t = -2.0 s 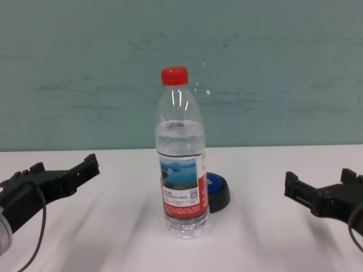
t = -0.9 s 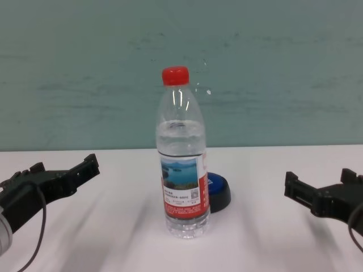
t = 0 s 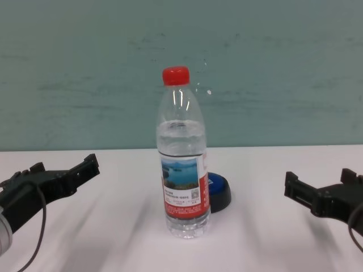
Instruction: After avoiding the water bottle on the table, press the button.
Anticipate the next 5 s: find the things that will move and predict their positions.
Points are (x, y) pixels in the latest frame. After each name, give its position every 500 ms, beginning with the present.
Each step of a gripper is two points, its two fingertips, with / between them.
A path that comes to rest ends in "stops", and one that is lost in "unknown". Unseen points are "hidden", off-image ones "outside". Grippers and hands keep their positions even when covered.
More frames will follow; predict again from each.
robot's left gripper: (28, 152)/(80, 157) (28, 152)/(80, 157) (29, 152)/(81, 157) (29, 150)/(82, 156) (20, 149)/(74, 156) (23, 147)/(77, 157) (38, 146)/(91, 157) (50, 145)/(103, 157) (59, 145)/(112, 158) (68, 145)/(121, 158) (75, 146)/(128, 158)

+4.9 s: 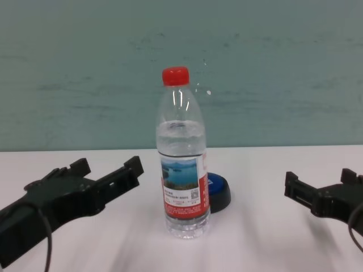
robot's left gripper: (74, 146)/(127, 158) (78, 147)/(130, 160) (79, 148)/(132, 161) (82, 148)/(134, 160) (87, 146)/(139, 159) (91, 146)/(143, 159) (93, 147)/(145, 160) (92, 149)/(144, 162) (87, 147)/(138, 160) (73, 144)/(125, 156) (53, 140)/(105, 150)

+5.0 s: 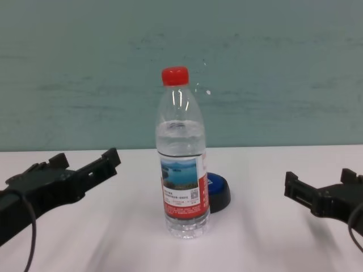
robot's left gripper: (53, 140)/(105, 150) (45, 135)/(96, 144) (46, 133)/(98, 141) (46, 130)/(97, 138) (47, 126)/(96, 134) (51, 124)/(100, 132) (57, 124)/(105, 132) (64, 122)/(112, 131) (70, 119)/(116, 129) (72, 117)/(117, 127) (75, 115)/(119, 125)

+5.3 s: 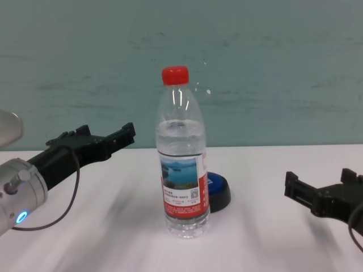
robot's left gripper: (76, 115)/(120, 124) (77, 115)/(121, 123) (79, 117)/(122, 126) (82, 119)/(124, 128) (87, 120)/(129, 130) (91, 122)/(132, 132) (95, 121)/(136, 133) (99, 120)/(140, 131) (102, 119)/(143, 131) (102, 119)/(143, 131) (97, 119)/(138, 131)

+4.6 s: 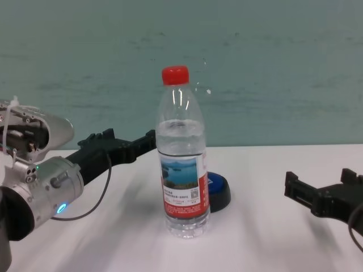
robot's left gripper: (102, 119)/(142, 131) (95, 119)/(136, 130) (79, 118)/(120, 129) (55, 121)/(98, 130) (38, 126)/(84, 135) (31, 131)/(79, 140) (36, 134)/(85, 143) (48, 138)/(98, 148) (57, 142)/(107, 153) stops
robot's right gripper: (284, 169)/(336, 168) (284, 169)/(336, 168) (284, 169)/(336, 168) (284, 169)/(336, 168) (284, 169)/(336, 168) (284, 169)/(336, 168) (284, 169)/(336, 168) (284, 169)/(336, 168) (284, 169)/(336, 168) (284, 167)/(336, 166) (284, 156)/(335, 153)

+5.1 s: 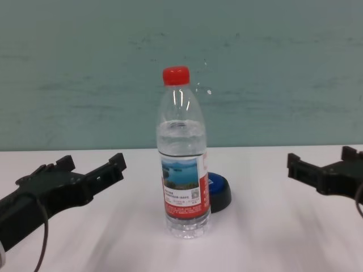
robot's right gripper: (283, 154)/(333, 150) (277, 142)/(324, 138) (270, 132)/(315, 127) (263, 129)/(305, 125) (251, 130)/(290, 126) (235, 131)/(272, 127) (222, 133)/(258, 128) (212, 136)/(248, 132) (205, 143)/(241, 138) (202, 150)/(237, 145) (199, 156)/(235, 151)

